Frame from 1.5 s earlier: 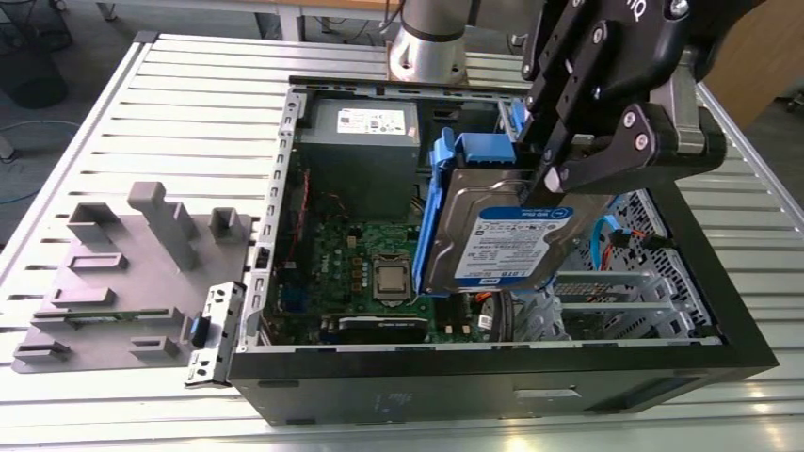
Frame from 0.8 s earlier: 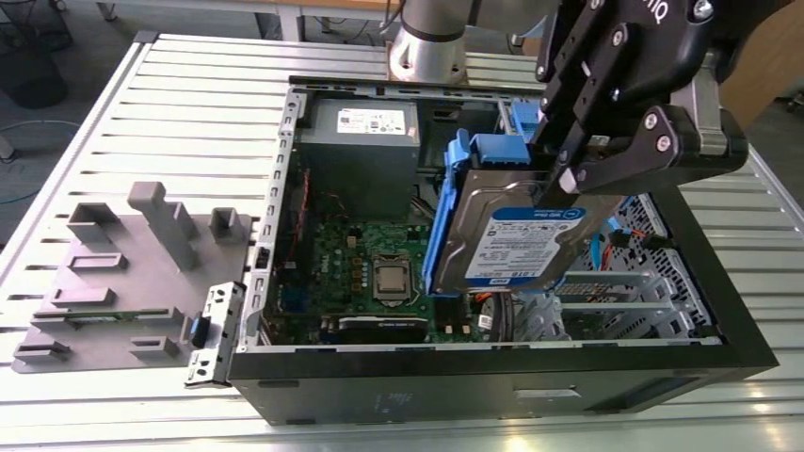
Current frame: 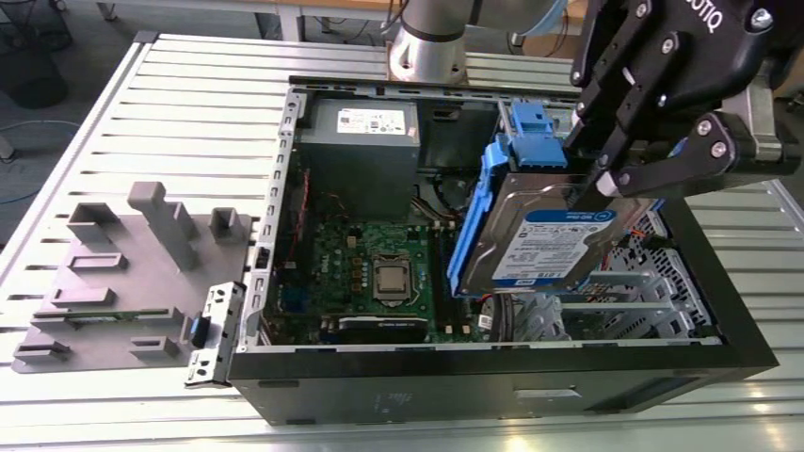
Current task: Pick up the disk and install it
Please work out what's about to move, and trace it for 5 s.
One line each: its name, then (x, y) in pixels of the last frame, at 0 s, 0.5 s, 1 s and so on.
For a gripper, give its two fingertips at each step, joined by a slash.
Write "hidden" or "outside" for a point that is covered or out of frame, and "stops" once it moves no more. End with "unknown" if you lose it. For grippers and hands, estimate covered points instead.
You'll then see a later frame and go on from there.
hard drive in blue caddy: (554, 230) (576, 231) (598, 232) (618, 232) (636, 233) (654, 235) (667, 237) (673, 237) stops
black two-finger gripper: (583, 210)/(572, 180) (609, 211)/(597, 182) (635, 213)/(622, 184) (659, 215)/(645, 186) (680, 218)/(666, 189) (703, 220)/(687, 191) (717, 223)/(701, 194) (723, 223)/(707, 195) stops

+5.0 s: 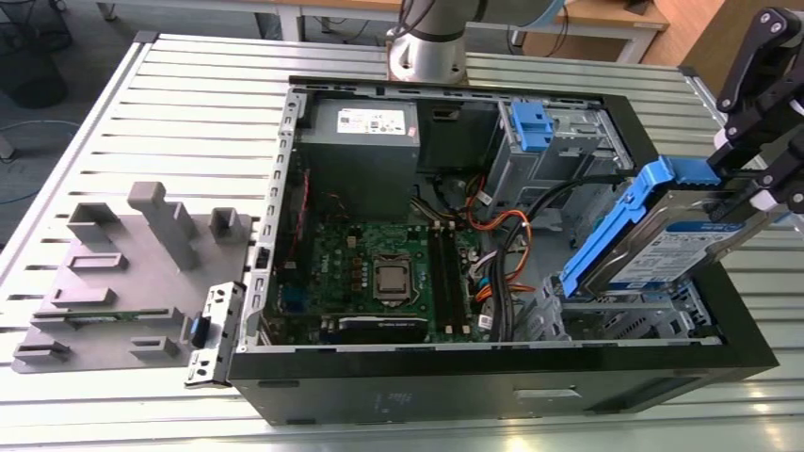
hard drive in blue caddy: (676, 236) (674, 238) (672, 239) (670, 241) (669, 241) (668, 242) (666, 244) (666, 244) (662, 248) (657, 252) (651, 256)
black two-finger gripper: (726, 222)/(710, 195) (723, 224)/(706, 196) (719, 226)/(703, 198) (716, 227)/(700, 200) (714, 227)/(698, 200) (713, 228)/(697, 200) (711, 230)/(695, 202) (710, 231)/(693, 203) (704, 234)/(689, 207) (697, 240)/(682, 213) (689, 246)/(675, 220)

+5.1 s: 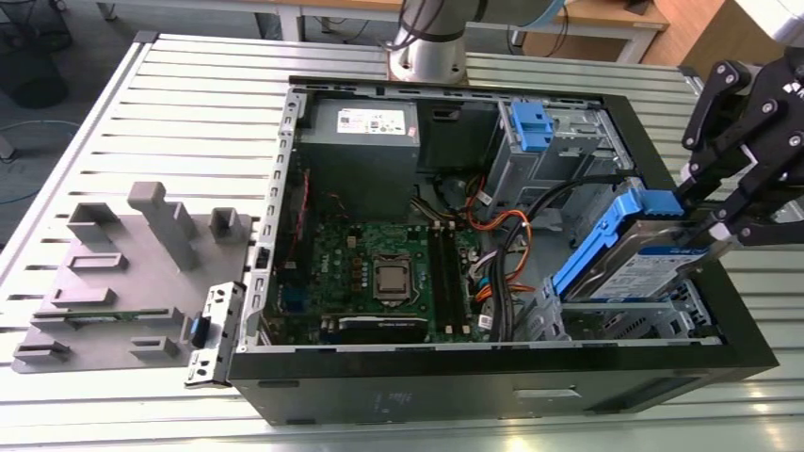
hard drive in blue caddy: (649, 257) (644, 263) (639, 268) (634, 272) (628, 277) (623, 281) (617, 286) (614, 289) (609, 293) (594, 306) (590, 309)
black two-finger gripper: (687, 247)/(673, 221) (679, 254)/(666, 228) (672, 260)/(658, 235) (665, 266)/(653, 241) (659, 272)/(647, 247) (651, 277)/(640, 254) (643, 283)/(633, 260) (639, 286)/(629, 264) (637, 290)/(625, 263) (640, 293)/(616, 246) (636, 297)/(613, 245)

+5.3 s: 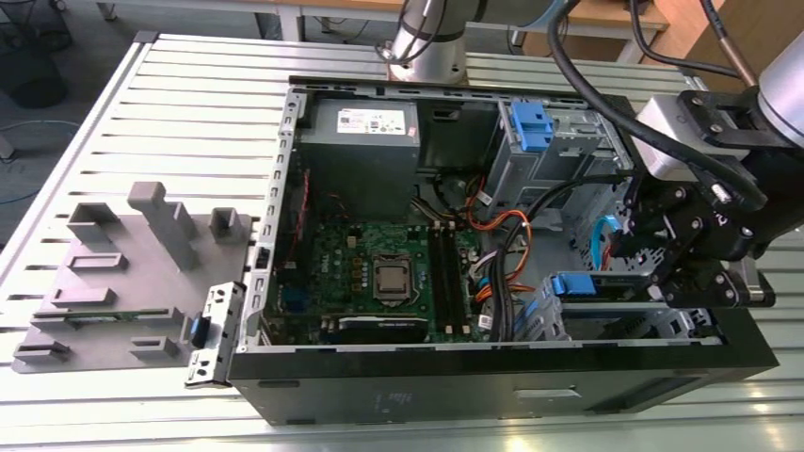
black two-finger gripper: (632, 299)/(612, 247) (631, 298)/(611, 246) (631, 298)/(611, 246) (631, 297)/(611, 245) (632, 295)/(612, 244) (633, 293)/(613, 243) (631, 290)/(612, 241) (628, 285)/(610, 238) stops

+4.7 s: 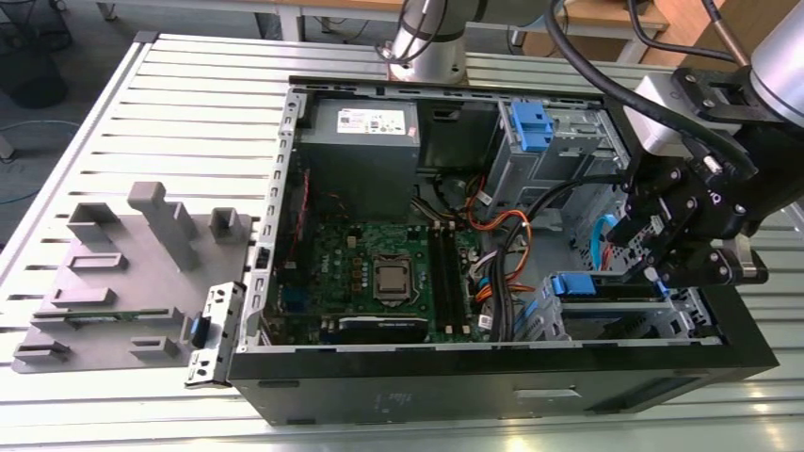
black two-finger gripper: (627, 281)/(609, 236) (629, 279)/(611, 235) (631, 277)/(612, 234) (634, 274)/(615, 231) (634, 271)/(614, 228) (632, 268)/(613, 225) (630, 265)/(611, 223) (627, 262)/(608, 220) stops

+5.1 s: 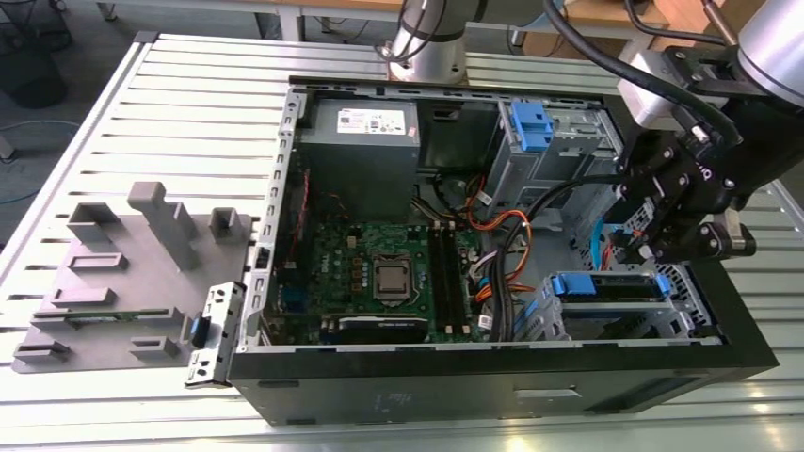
black two-finger gripper: (622, 260)/(604, 218) (622, 262)/(605, 220) (622, 262)/(605, 221) (623, 262)/(605, 222) (620, 256)/(608, 230) (617, 250)/(611, 237) (617, 249)/(612, 239) stops

